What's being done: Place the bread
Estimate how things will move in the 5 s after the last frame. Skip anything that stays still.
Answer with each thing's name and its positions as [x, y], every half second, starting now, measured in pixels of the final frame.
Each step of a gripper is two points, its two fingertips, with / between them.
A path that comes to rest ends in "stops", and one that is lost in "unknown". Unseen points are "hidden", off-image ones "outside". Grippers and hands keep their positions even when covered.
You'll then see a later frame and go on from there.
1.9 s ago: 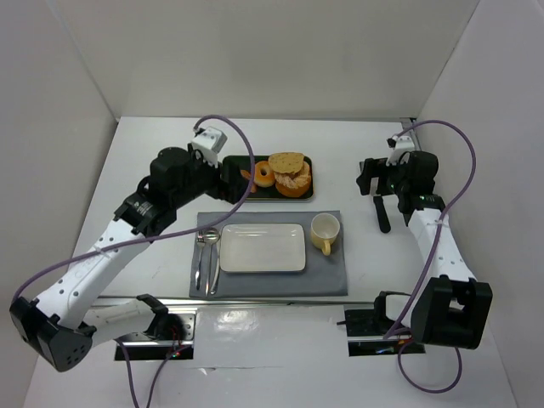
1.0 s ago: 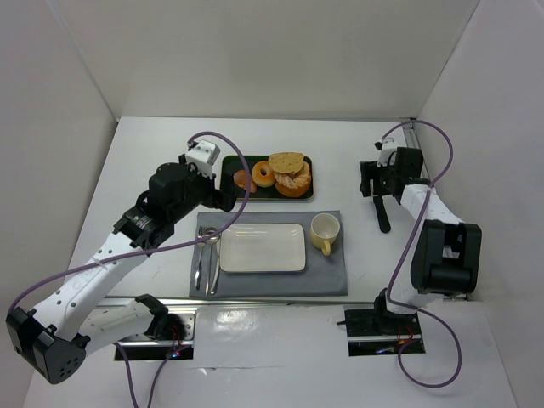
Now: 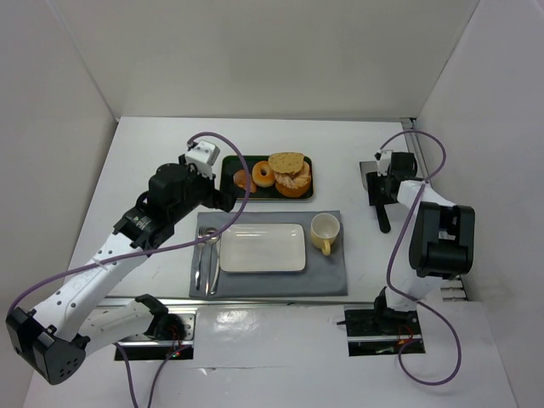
metal spatula with black handle: [376, 196] [376, 196] [376, 196] [374, 196] [365, 171] [350, 147] [294, 167] [263, 183] [254, 186] [252, 195] [254, 201]
robot's left gripper: [212, 176]/[241, 187] [212, 176]/[241, 188] [212, 176]/[240, 187] [211, 175]/[240, 187] [211, 175]/[239, 186] [209, 175]/[238, 185] [189, 172]/[221, 179] [178, 170]/[212, 174] stops
robot's right gripper: [371, 201]/[387, 199] [370, 202]/[386, 201] [370, 203]/[385, 201] [371, 202]/[382, 201] [374, 182]/[386, 180] [351, 151]/[362, 145] [300, 169]/[304, 164] [261, 186]/[265, 181] [250, 190]/[257, 186] [252, 199]/[260, 196] [253, 201]/[260, 199]

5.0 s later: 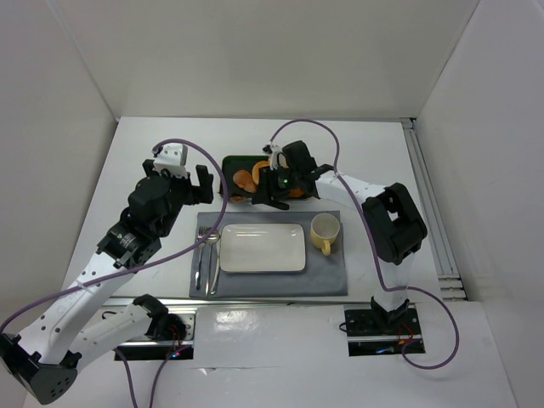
brown croissant: [245, 181] [245, 181] [244, 179] [243, 177] [242, 176] [241, 173] [241, 169] [239, 168] [239, 170] [237, 172] [233, 174]
metal spatula with black handle: [254, 201] [257, 200] [257, 200] [257, 199] [255, 198] [253, 195] [252, 192] [253, 189] [255, 188] [258, 190] [262, 194]
robot's right gripper: [253, 201]/[260, 199] [256, 202]/[264, 200] [259, 201]/[268, 198] [256, 204]/[265, 198] [256, 200]/[265, 194] [254, 200]/[263, 194] [253, 195]/[261, 189] [253, 191]/[262, 184] stops

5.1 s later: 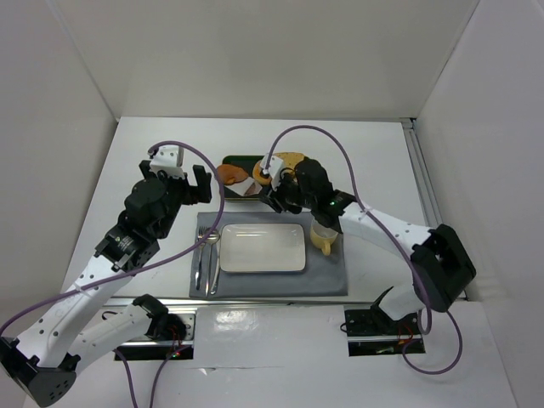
brown croissant: [232, 174] [240, 199] [248, 234] [253, 250] [254, 249] [255, 248] stops
metal spatula with black handle: [263, 195] [275, 214] [288, 239] [293, 248] [293, 244] [292, 240] [319, 213] [356, 179] [373, 183] [374, 194] [375, 197]
robot's right gripper: [260, 198]/[267, 187] [278, 217]/[282, 205] [290, 241]/[291, 228] [293, 252]/[292, 240] [291, 249]/[290, 237] [301, 246]/[301, 233] [310, 225]/[312, 211] [349, 170]/[360, 161] [372, 190]/[384, 188] [371, 201]/[382, 199] [367, 204]/[392, 202]

